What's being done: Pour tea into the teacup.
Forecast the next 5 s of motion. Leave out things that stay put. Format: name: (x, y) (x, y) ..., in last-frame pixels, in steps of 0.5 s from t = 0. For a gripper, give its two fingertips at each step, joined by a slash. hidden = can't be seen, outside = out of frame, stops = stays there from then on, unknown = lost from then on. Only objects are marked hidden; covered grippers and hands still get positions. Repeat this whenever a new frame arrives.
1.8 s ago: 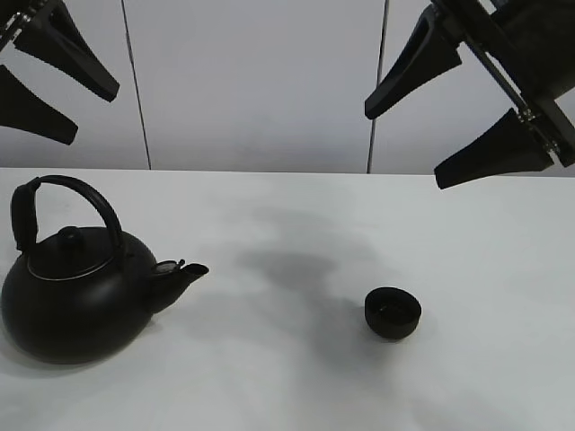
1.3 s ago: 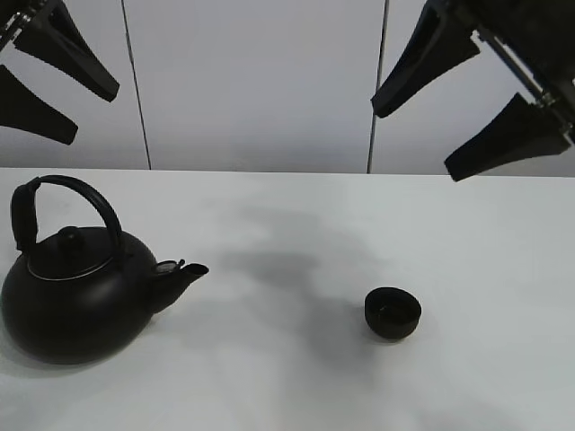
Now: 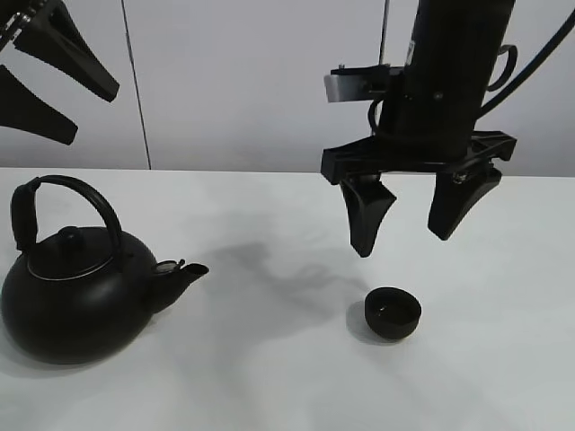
small black teacup: (393, 313) (393, 313) (392, 313) (391, 311) (369, 292) (285, 256) (273, 278) (263, 299) (260, 304) stops
right gripper: (362, 254)/(440, 237) (368, 308)/(443, 288) (368, 321)/(431, 304) (366, 326)/(420, 313) (345, 305)/(399, 294) (259, 270)/(315, 260) (248, 293)/(303, 283) (239, 313)/(293, 304) (230, 318)/(294, 308) (267, 273)/(340, 263) (322, 221)/(391, 212)

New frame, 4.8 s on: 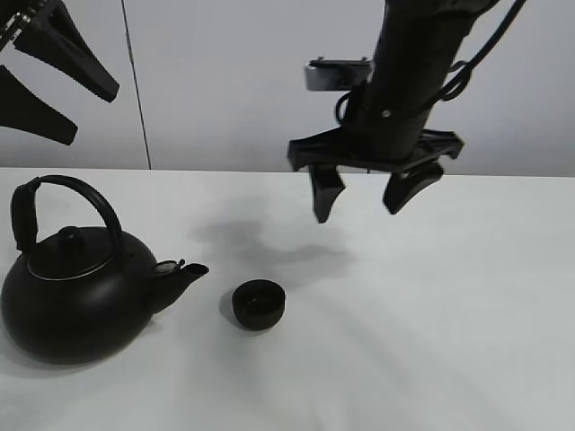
left gripper: (115, 93)/(74, 136) (115, 93)/(74, 136) (115, 93)/(74, 136) (115, 93)/(74, 136) (115, 93)/(74, 136) (115, 93)/(74, 136) (115, 93)/(74, 136) (113, 88)/(72, 128) (110, 84)/(69, 120) (109, 81)/(68, 116) outside

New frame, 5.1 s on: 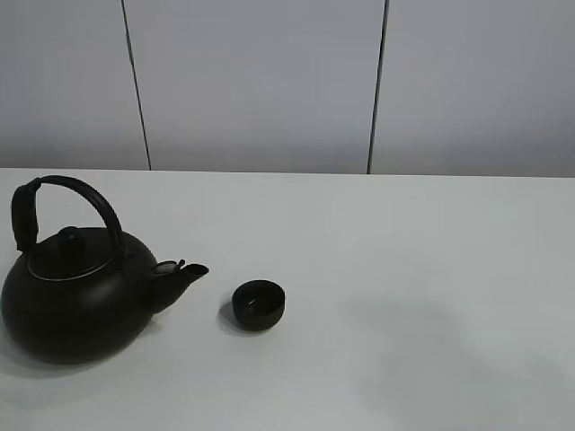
left gripper: outside outside outside outside outside (38, 256)/(7, 298) (47, 229)/(16, 267) (67, 198)/(39, 235) (65, 198)/(42, 235) (59, 203)/(41, 238) (62, 205)/(44, 239)

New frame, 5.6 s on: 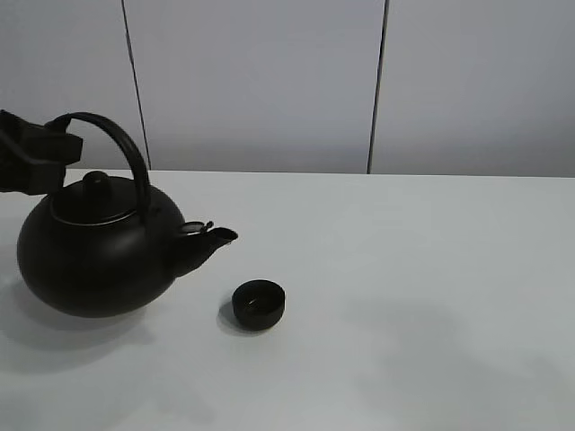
black teapot: (106, 233) (113, 224) (138, 236) (136, 232) (134, 231) (132, 236) (131, 243) (132, 245) (128, 249) (128, 248) (129, 244)
left gripper: (81, 149)/(61, 181) (94, 138)/(71, 175) (119, 156)/(102, 190) (122, 153)/(102, 196) (117, 153)/(98, 195) (116, 157)/(97, 200) (117, 163)/(97, 209) (118, 167)/(97, 214) (114, 172)/(95, 217) (116, 170)/(96, 215) (120, 166)/(100, 215)

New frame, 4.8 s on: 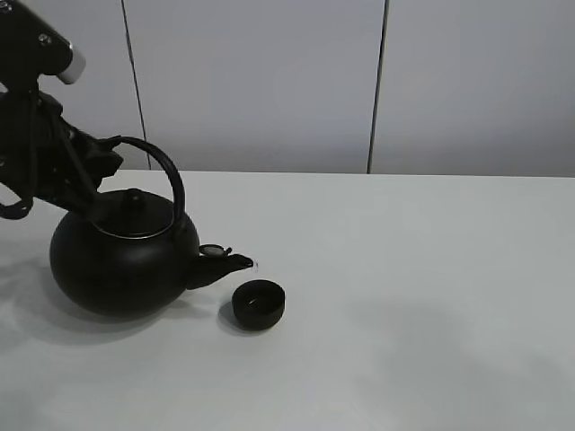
black teapot: (131, 243) (127, 244) (120, 237) (111, 223) (102, 209) (71, 205) (59, 244) (70, 256) (75, 283) stops
left gripper: (120, 166)/(101, 213) (119, 166)/(99, 217) (106, 161)/(88, 205) (83, 151)/(67, 182) (60, 142)/(47, 159) (18, 134)/(7, 146) (9, 165)/(0, 184) (22, 179)/(9, 206) (35, 207)/(21, 242) (43, 204)/(23, 240) (46, 203)/(21, 240)

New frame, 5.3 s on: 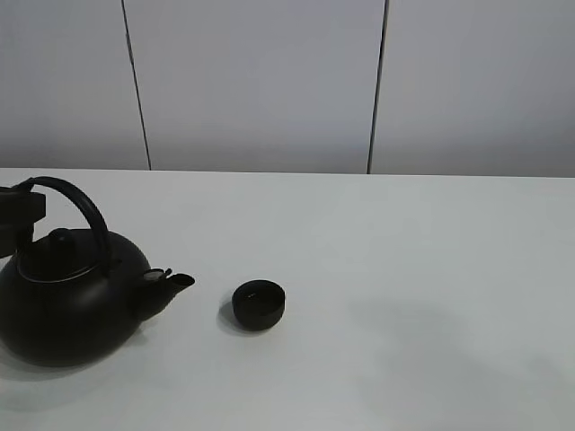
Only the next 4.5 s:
left gripper: (45, 205)/(15, 242) (25, 224)/(0, 262) outside outside outside outside outside outside outside outside

